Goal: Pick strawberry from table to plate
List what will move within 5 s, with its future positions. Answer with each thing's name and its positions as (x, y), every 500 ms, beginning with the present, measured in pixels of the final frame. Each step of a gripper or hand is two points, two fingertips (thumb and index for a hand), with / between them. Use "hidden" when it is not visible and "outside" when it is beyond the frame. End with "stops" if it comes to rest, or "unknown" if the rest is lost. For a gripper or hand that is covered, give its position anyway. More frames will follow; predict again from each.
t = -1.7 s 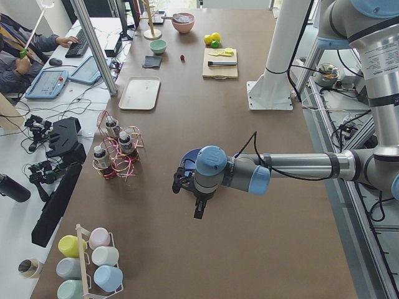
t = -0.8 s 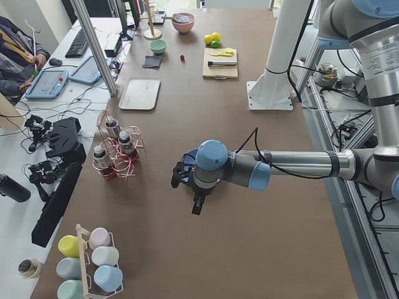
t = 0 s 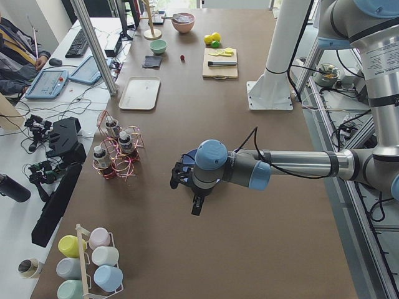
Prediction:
blue plate: (202, 168) (202, 168) (202, 168) (202, 168) (202, 168) (202, 168) (202, 168) (202, 168) (202, 168) (201, 163) (199, 147)
hand on the left: outside outside outside outside (28, 84)/(30, 87) (25, 89)/(23, 94) (23, 92)/(19, 98) stops
robot's left gripper: (195, 210)/(200, 189) (195, 207)/(199, 185) (193, 203)/(197, 182) (193, 204)/(198, 183) (191, 203)/(197, 182) (184, 197)/(189, 178) (181, 191)/(186, 175) (184, 191)/(189, 176) (185, 190)/(189, 177) (188, 188)/(192, 179) (190, 183)/(191, 180)

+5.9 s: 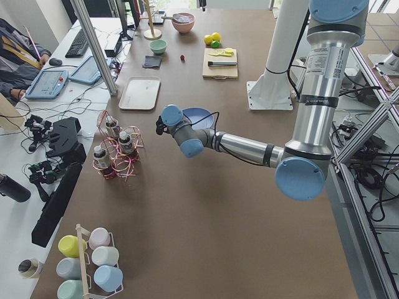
blue plate: (195, 120) (200, 99) (199, 91) (194, 92) stops
hand on the left: (24, 91)/(21, 97) (24, 91)/(21, 97) (24, 91)/(21, 97) (24, 91)/(21, 97) (24, 91)/(21, 97) (14, 59)/(11, 59) (3, 24)/(1, 18) (2, 27)/(1, 21) (1, 29)/(0, 24) (1, 28)/(0, 24) (4, 26)/(1, 21)
robot's left gripper: (186, 141)/(186, 139) (194, 111)/(194, 111) (197, 105)/(197, 104) (193, 103)/(193, 102) (191, 105)/(192, 101) (190, 108)/(190, 94) (193, 121)/(194, 106) (196, 126)/(198, 111) stops
robot's right gripper: (203, 13)/(200, 9) (203, 13)/(200, 9) (203, 13)/(200, 9) (204, 13)/(201, 10) (204, 14)/(202, 11) (195, 20)/(194, 17) (183, 38)/(182, 33) (179, 58)/(179, 52) (181, 61)/(180, 56) (181, 62)/(181, 58) (178, 59)/(178, 57)

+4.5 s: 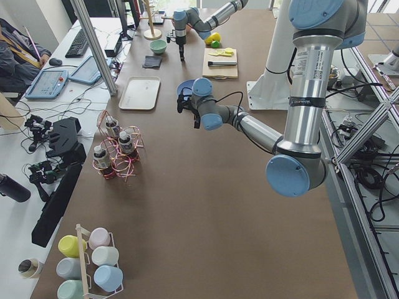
red strawberry: (182, 58) (181, 61) (181, 64) (191, 78) (195, 86) (196, 91) stops
hand on the left: (1, 29)/(0, 24) (3, 26)/(1, 21) (6, 24)/(3, 18) (11, 26)/(7, 20) (22, 41)/(21, 39) (36, 64)/(40, 66) (32, 78)/(34, 80) stops
robot's left gripper: (196, 127)/(197, 112) (196, 127)/(197, 112) (194, 129)/(195, 114) (186, 148)/(189, 132) (184, 154)/(188, 137) (184, 155)/(188, 139) (185, 155)/(188, 139) (185, 156)/(188, 139) (181, 174)/(186, 156) (173, 186)/(181, 166) (176, 191)/(183, 171)
robot's right gripper: (181, 62)/(181, 58) (178, 59)/(178, 57) (180, 68)/(181, 66) (191, 84)/(192, 82) (193, 92)/(194, 90) (194, 93)/(195, 91) (193, 92)/(194, 87) (187, 69)/(190, 63) (185, 36)/(184, 30) (191, 13)/(189, 8) (196, 4)/outside

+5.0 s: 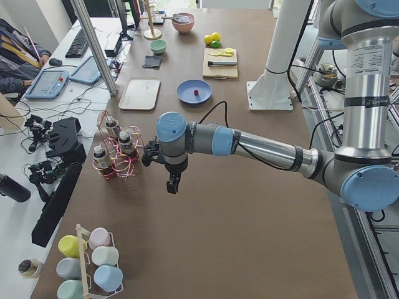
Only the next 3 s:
hand on the right: (41, 59)/(40, 66) (41, 59)/(40, 66) (41, 59)/(40, 66) (40, 59)/(40, 66) (41, 59)/(41, 65) (56, 45)/(60, 45) (65, 37)/(71, 33)
robot's left gripper: (176, 192)/(183, 172) (184, 203)/(189, 182) (187, 212)/(191, 190) (189, 223)/(192, 200) (194, 230)/(195, 205) (196, 229)/(196, 204) (198, 232)/(198, 206)

